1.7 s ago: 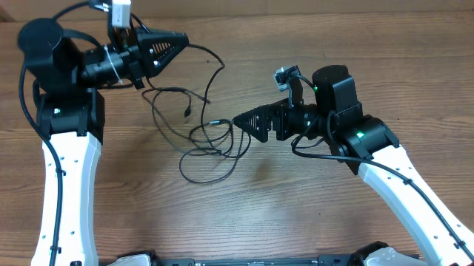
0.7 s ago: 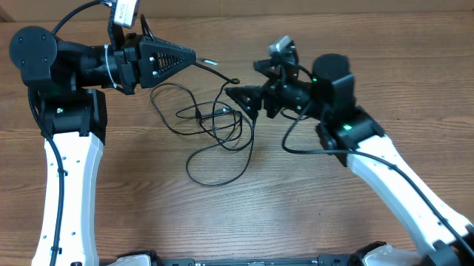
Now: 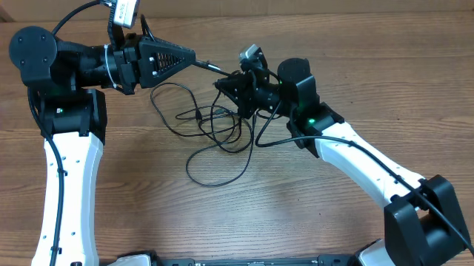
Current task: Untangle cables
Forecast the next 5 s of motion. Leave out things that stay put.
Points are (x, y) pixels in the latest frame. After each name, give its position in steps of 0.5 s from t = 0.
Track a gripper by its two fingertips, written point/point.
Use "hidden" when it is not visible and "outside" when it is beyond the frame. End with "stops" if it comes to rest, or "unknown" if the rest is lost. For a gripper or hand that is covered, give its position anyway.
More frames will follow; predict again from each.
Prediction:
black cable with silver plugs: (213, 89) (252, 83) (290, 78) (311, 83) (313, 82) (322, 79) (340, 75) (364, 71) (388, 66) (385, 66) (376, 61)
thick black cable: (194, 120) (204, 127) (215, 134) (244, 149) (261, 163) (261, 162) (259, 162) (256, 164) (252, 165) (250, 164) (249, 157)
thin black cable: (221, 149) (228, 149) (236, 149) (260, 158) (282, 168) (282, 168) (280, 168) (277, 169) (274, 170) stops
robot's left gripper: (193, 57)/(193, 58) (193, 55)/(193, 60) (199, 68)/(198, 70) (211, 97)/(212, 95) (256, 122)/(263, 131) (292, 128)/(303, 148) (287, 123)/(312, 145) (270, 144)/(296, 161) (255, 145)/(283, 162) (258, 137)/(285, 153) (256, 125)/(284, 140)
robot's right gripper: (220, 83)/(220, 83) (257, 62)/(257, 62) (334, 46)/(334, 46) (365, 42)/(365, 42) (349, 32)/(349, 32) (350, 32)/(350, 32) (361, 22)/(361, 22) (386, 9)/(386, 9) outside outside outside

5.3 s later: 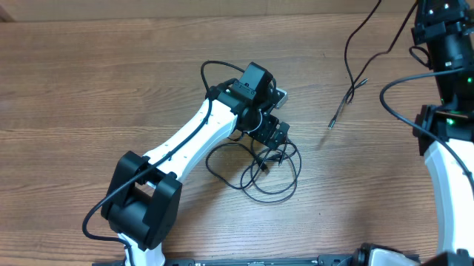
black cable with silver plugs: (370, 56) (339, 48) (349, 52) (424, 73) (428, 78) (432, 83) (433, 85) (433, 85) (433, 85) (433, 84) (432, 80)
robot's right gripper: outside outside outside outside outside (456, 97)/(468, 130) (426, 132)/(438, 166) (431, 143)/(455, 173) (421, 147)/(448, 171) (433, 134)/(461, 157) (450, 113)/outside

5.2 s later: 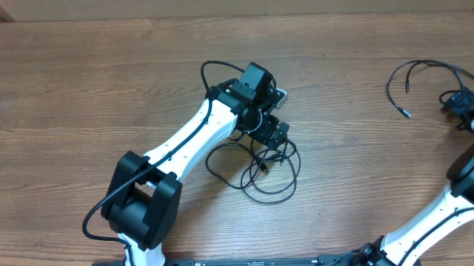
robot's left gripper: (256, 125)/(284, 140) (256, 125)/(284, 140) (256, 125)/(284, 140) (256, 125)/(284, 140) (256, 125)/(284, 140) (256, 125)/(284, 140) (252, 130)/(281, 145) (208, 121)/(237, 129) (191, 111)/(226, 132) (182, 112)/(219, 132) (182, 112)/(218, 131)
robot's right gripper: (456, 103)/outside (446, 82)/outside (432, 77)/(460, 94) (413, 81)/(439, 99) (428, 68)/(458, 87) (384, 84)/(409, 101) (332, 102)/(362, 108) (324, 109)/(355, 115) (283, 118)/(317, 126) (255, 143)/(287, 153) (268, 154)/(268, 154)

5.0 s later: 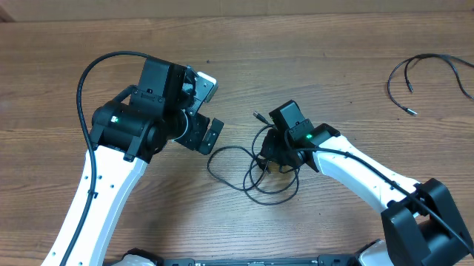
thick black cable: (248, 155) (257, 139) (265, 86) (271, 90) (265, 103) (261, 101) (260, 99) (269, 98) (275, 97) (279, 95) (284, 90)
thin black cable: (272, 174) (275, 153) (276, 103) (275, 114) (267, 126) (259, 128) (253, 131) (252, 137) (252, 140) stops
robot's left gripper: (182, 112)/(218, 131) (182, 112)/(218, 131) (182, 112)/(218, 131) (182, 112)/(218, 131) (190, 96)/(227, 115) (208, 95)/(241, 115) (195, 107)/(227, 120) (157, 122)/(190, 124) (192, 123)/(215, 131) (213, 136)/(231, 155) (213, 127)/(232, 150)
robot's right gripper: (268, 154)/(268, 154) (263, 130)/(263, 130) (286, 40)/(286, 40) (287, 54)/(287, 54) (282, 61)/(282, 61) (255, 58)/(255, 58) (269, 55)/(269, 55) (293, 42)/(293, 42) (297, 39)/(297, 39) (302, 36)/(302, 36) (302, 36)/(302, 36)

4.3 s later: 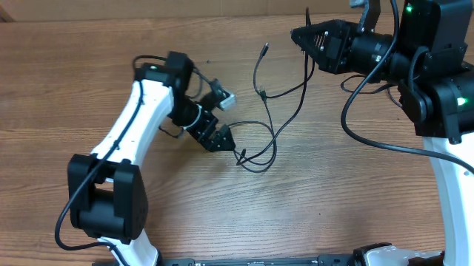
thick black cable: (278, 97) (282, 92) (287, 87) (290, 94) (278, 94) (276, 90) (272, 94) (275, 94) (274, 96) (273, 96) (279, 87)
robot's left gripper: (214, 130)/(233, 147) (213, 133)/(229, 156) (214, 113)/(239, 131) (219, 108)/(249, 117) (212, 124)/(242, 134) (207, 130)/(236, 143) (203, 117)/(232, 131) (197, 108)/(227, 121) (213, 101)/(241, 112) (213, 112)/(242, 124) (177, 121)/(210, 129)
robot's right gripper: (297, 38)/(297, 38) (302, 36)/(302, 36) (302, 37)/(302, 37) (301, 47)/(301, 47) (291, 47)/(291, 47) (286, 40)/(286, 40) (283, 47)/(283, 47) (283, 47)/(283, 47) (279, 49)/(279, 49) (277, 46)/(277, 46) (283, 37)/(283, 37)

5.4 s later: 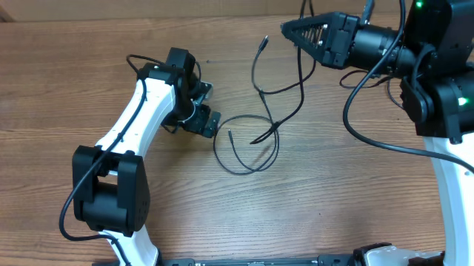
thick black cable: (284, 80) (332, 89) (378, 95) (418, 95) (432, 100) (441, 106) (444, 127) stops
robot's left gripper: (185, 125)/(216, 133) (200, 118)/(227, 131) (178, 98)/(213, 116) stops
robot's right gripper: (289, 33)/(289, 33) (346, 39)/(346, 39) (409, 37)/(409, 37) (465, 48)/(465, 48) outside outside outside outside (412, 62)/(435, 82) (327, 78)/(357, 86) (271, 129)/(302, 124)

